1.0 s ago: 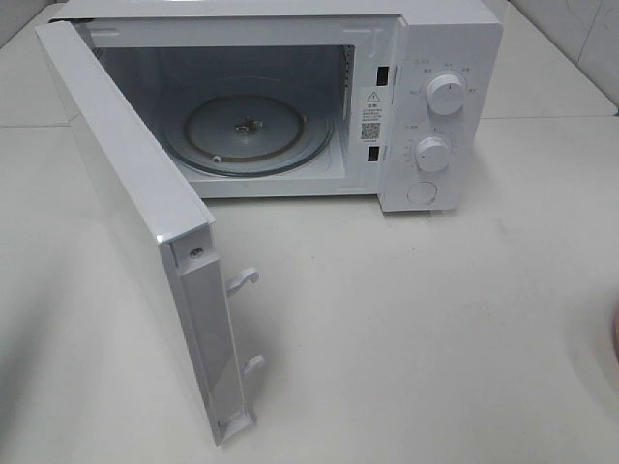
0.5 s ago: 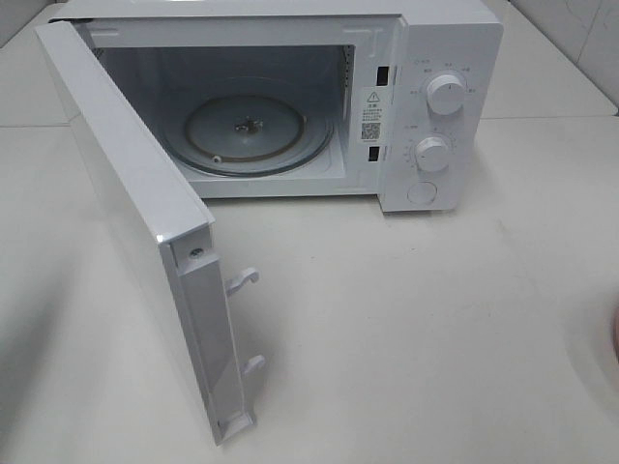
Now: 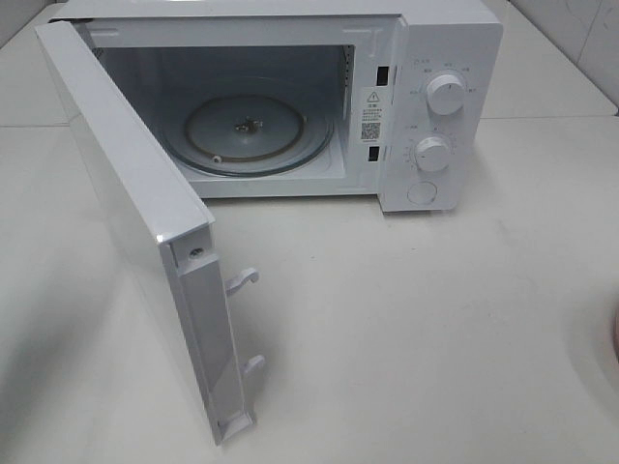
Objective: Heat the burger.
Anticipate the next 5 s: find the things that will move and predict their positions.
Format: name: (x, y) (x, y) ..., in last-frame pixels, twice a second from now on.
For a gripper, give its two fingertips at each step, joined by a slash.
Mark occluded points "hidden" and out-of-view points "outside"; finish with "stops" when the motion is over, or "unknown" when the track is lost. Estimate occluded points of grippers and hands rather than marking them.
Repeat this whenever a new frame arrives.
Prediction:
white microwave door: (155, 222) (155, 222) (163, 217) (189, 197) (222, 165) (233, 140) (233, 127) (232, 121) stops
black robot gripper: outside (75, 176)/(69, 229) (94, 177)/(89, 228) (137, 172)/(137, 219) (194, 152)/(200, 194) (244, 132)/(257, 165) (278, 115)/(298, 143) (306, 110)/(327, 137) (324, 109)/(347, 135) (325, 104)/(350, 125) (319, 107)/(339, 131)

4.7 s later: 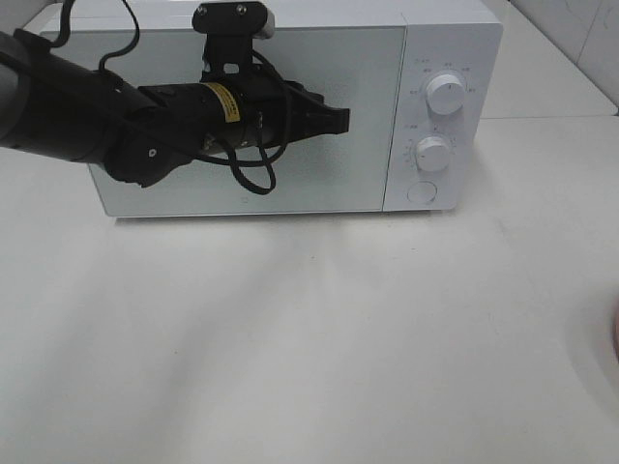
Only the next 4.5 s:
black robot gripper: (323, 102)/(348, 121) (317, 111)/(333, 138) (278, 164)/(278, 209) (198, 220)/(187, 283) (124, 182)/(119, 252) outside outside outside outside outside

